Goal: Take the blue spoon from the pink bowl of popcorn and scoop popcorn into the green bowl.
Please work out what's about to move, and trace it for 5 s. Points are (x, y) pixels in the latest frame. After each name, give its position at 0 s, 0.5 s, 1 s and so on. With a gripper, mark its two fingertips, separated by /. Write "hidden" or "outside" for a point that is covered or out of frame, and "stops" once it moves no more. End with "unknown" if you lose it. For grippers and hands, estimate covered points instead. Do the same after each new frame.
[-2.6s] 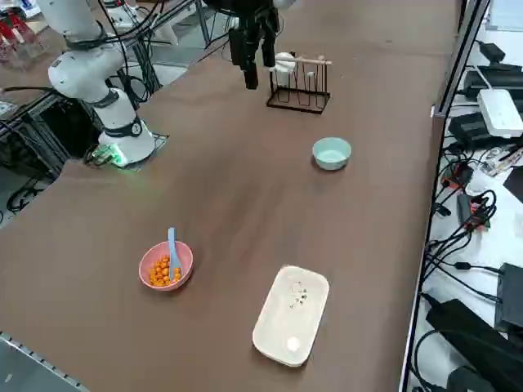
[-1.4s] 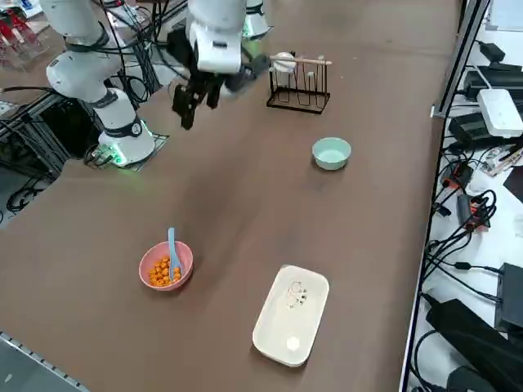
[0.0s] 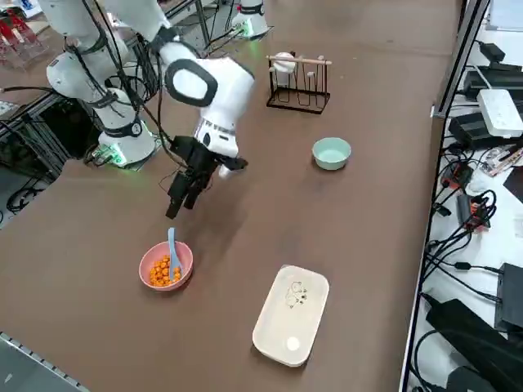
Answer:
blue spoon: (173, 256) (173, 256) (173, 256) (173, 256) (173, 256) (173, 256) (173, 256) (174, 256) (171, 256) (164, 256) (175, 244)
small portion of orange popcorn: (168, 275) (168, 275) (168, 275) (168, 275) (168, 275) (168, 275) (168, 275) (168, 275) (166, 274) (163, 270) (176, 256)
gripper: (171, 216)/(188, 208) (169, 225)/(186, 222) (175, 229)/(190, 229) (166, 231)/(181, 234) (166, 234)/(176, 238) (162, 235)/(169, 238) (165, 235)/(169, 237) (170, 234)/(172, 235) (168, 234)/(170, 235) (157, 229)/(159, 231) (167, 218)/(169, 220)

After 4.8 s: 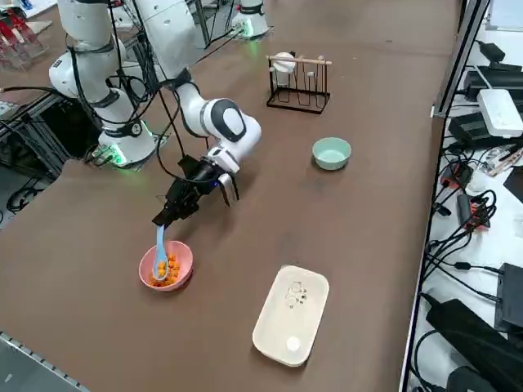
blue spoon: (160, 256) (190, 231) (220, 205) (253, 174) (287, 141) (310, 126) (325, 120) (327, 125) (324, 124) (310, 130) (267, 164)
small portion of orange popcorn: (161, 269) (192, 243) (222, 217) (256, 185) (290, 151) (314, 135) (330, 131) (331, 141) hidden hidden hidden
gripper: (158, 225)/(160, 227) (178, 207)/(179, 209) (213, 179)/(214, 181) (258, 140)/(259, 142) (281, 113)/(282, 115) (295, 100)/(296, 102) (312, 100)/(313, 101) (313, 106)/(315, 107) (317, 102)/(319, 102) (300, 102)/(302, 102) (263, 131)/(265, 132)

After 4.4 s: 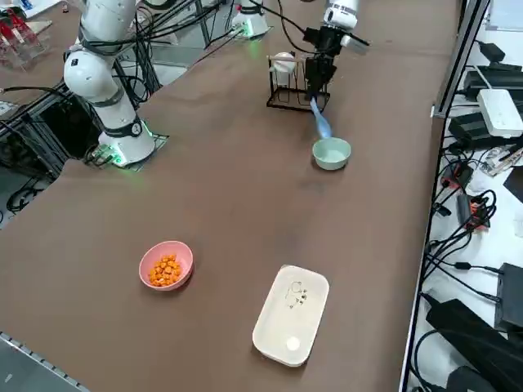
blue spoon: (321, 122) (278, 156) (235, 190) (203, 220) (181, 246) (169, 260) (166, 262) (169, 261) stops
gripper: (309, 101)/(311, 101) (273, 123)/(275, 124) (233, 157)/(234, 159) (194, 194)/(197, 196) (173, 223)/(176, 224) (163, 228)/(178, 231) (178, 210)/(203, 206) (192, 204)/(218, 192) (228, 162)/(254, 142) (253, 96)/(276, 73) (240, 64)/(258, 44)

